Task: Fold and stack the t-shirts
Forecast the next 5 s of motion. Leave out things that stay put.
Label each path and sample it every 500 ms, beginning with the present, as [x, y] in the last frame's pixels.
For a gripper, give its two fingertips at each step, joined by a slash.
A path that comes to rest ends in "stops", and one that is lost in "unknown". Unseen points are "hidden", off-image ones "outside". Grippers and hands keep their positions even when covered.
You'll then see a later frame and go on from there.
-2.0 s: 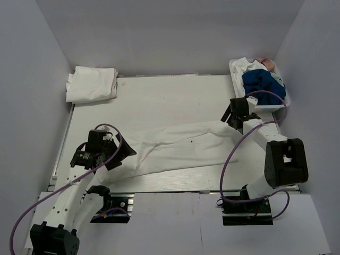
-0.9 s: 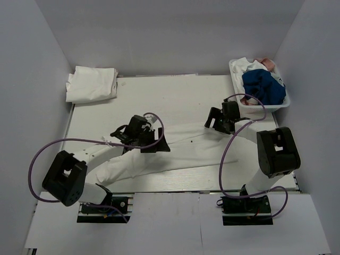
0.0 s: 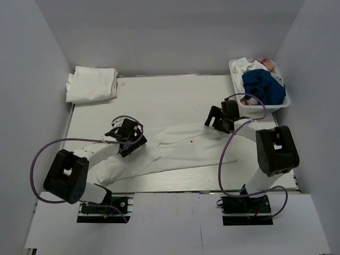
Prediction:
white t-shirt: [167, 151] [178, 129] [177, 123] [176, 122] [176, 122] [176, 122] [176, 122] [176, 122] [176, 119] [175, 109] [175, 104]
robot's left gripper: [130, 151]/[143, 142] [150, 97]/[162, 90] [175, 85]/[184, 80] [175, 86]/[185, 83] [154, 109]/[167, 108] [149, 166]/[162, 163] [158, 169]/[158, 169] [159, 170]/[159, 170] [162, 161]/[162, 161] [162, 127]/[162, 127] [157, 110]/[157, 110]
robot's right gripper: [206, 124]/[219, 129] [196, 140]/[210, 144] [178, 166]/[192, 162] [176, 163]/[190, 157] [184, 159]/[198, 157] [191, 166]/[206, 166] [196, 166]/[203, 167] [198, 170]/[200, 170] [199, 163]/[199, 163] [197, 128]/[197, 128] [194, 103]/[194, 103]

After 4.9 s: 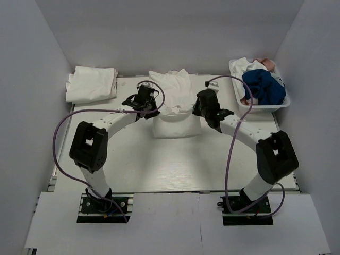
white t-shirt: [175, 105] [175, 103] [175, 103] [175, 103] [175, 103] [175, 103] [176, 107] [175, 120] [175, 119] [176, 117] [176, 109]
robot's left gripper: [157, 114]/[157, 114] [158, 107]/[158, 107] [147, 106]/[161, 102] [146, 128]/[160, 124] [151, 135]/[161, 131] [155, 132]/[158, 131] [156, 136]/[156, 136] [154, 140]/[154, 140] [150, 122]/[150, 122] [150, 106]/[150, 106] [153, 94]/[155, 93]
robot's right gripper: [195, 107]/[195, 107] [194, 101]/[194, 101] [184, 100]/[197, 101] [186, 119]/[198, 119] [194, 130]/[207, 133] [192, 126]/[200, 129] [199, 134]/[199, 134] [203, 140]/[203, 140] [201, 121]/[201, 121] [197, 103]/[197, 103] [195, 90]/[195, 90]

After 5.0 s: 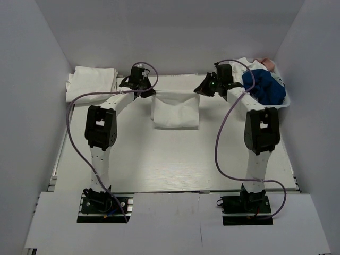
white t-shirt: [176, 109] [176, 109] [175, 108] [173, 107] [173, 107] [173, 107] [174, 106] [155, 104] [126, 87] [109, 78] [99, 75]
robot's left gripper: [153, 93]/[154, 93] [147, 94]/[159, 88] [163, 92]/[175, 89] [155, 94]/[167, 91] [147, 91]/[161, 88] [147, 107]/[160, 105] [157, 105]/[157, 105] [139, 94]/[139, 94] [116, 71]/[116, 71] [100, 58]/[100, 58] [85, 56]/[85, 56]
robot's right gripper: [195, 91]/[195, 91] [190, 89]/[200, 95] [181, 84]/[191, 87] [182, 89]/[192, 92] [192, 101]/[204, 103] [199, 120]/[211, 123] [206, 122]/[220, 125] [211, 122]/[225, 125] [211, 125]/[226, 129] stops

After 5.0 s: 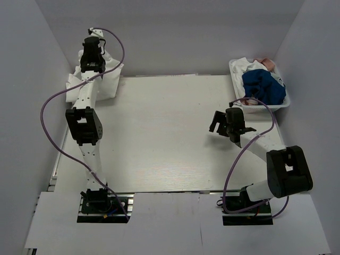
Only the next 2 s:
white t-shirt: [99, 74] [96, 82] [92, 81] [92, 82] [90, 84]
robot's left gripper: [85, 56]/[85, 56] [78, 75]/[78, 75] [69, 74]/[71, 74] [68, 78]/[83, 75] [118, 83]/[135, 80]

